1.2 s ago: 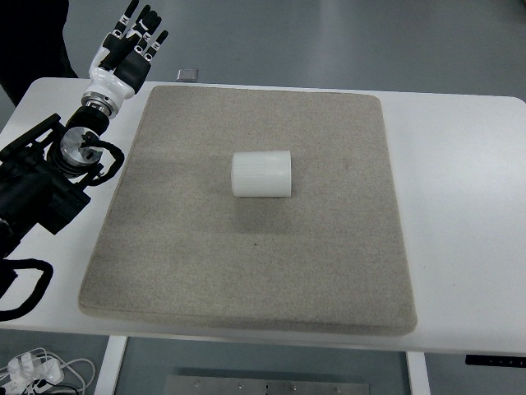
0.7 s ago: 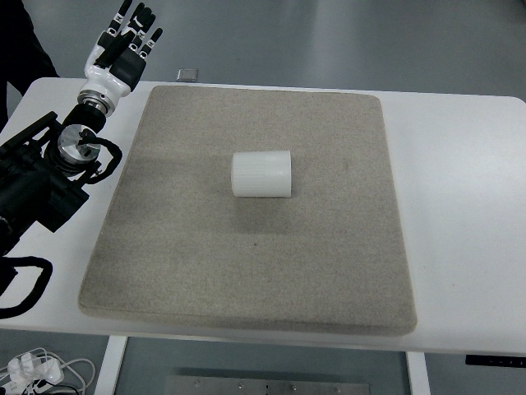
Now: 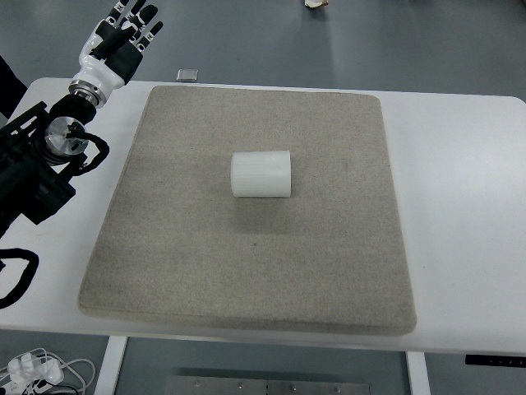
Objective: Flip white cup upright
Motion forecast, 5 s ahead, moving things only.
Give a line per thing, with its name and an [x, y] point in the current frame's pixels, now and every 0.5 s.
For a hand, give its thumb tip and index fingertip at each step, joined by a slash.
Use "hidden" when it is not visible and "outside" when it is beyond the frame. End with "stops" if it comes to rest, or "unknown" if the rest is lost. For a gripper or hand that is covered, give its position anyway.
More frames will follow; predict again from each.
white cup: [261, 174] [261, 174] [261, 174] [261, 174] [261, 174] [261, 174] [261, 174] [260, 175] [259, 177] [262, 156] [262, 124]
black and white robot hand: [155, 8]/[127, 0] [197, 23]/[175, 0] [232, 69]/[236, 14] [244, 126]/[274, 60] [244, 163]/[285, 107] [243, 183]/[287, 136] [249, 193]/[293, 149] [253, 197]/[295, 155] [256, 201]/[297, 161] [263, 178]/[298, 134] [264, 145]/[291, 93]

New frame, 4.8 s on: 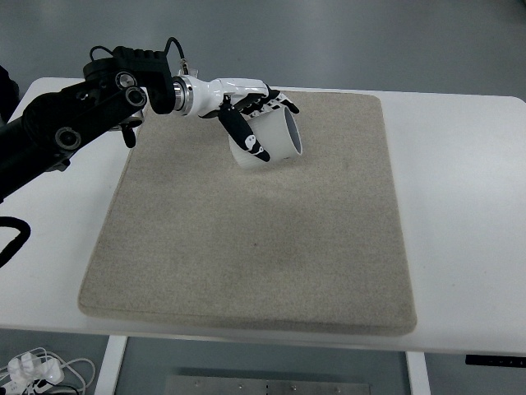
white cup: [265, 138] [259, 109] [248, 89] [238, 96] [246, 133] [248, 148] [247, 148] [245, 151] [243, 158] stops
black and white robot hand: [268, 160]/[298, 112] [260, 128]/[282, 73] [248, 105]/[258, 44] [238, 111]/[242, 49] [249, 147]/[252, 91] [252, 162]/[255, 109] [251, 162]/[253, 108] [246, 146]/[247, 88] [238, 121]/[237, 55] [227, 76]/[220, 4] [164, 23]/[142, 1]

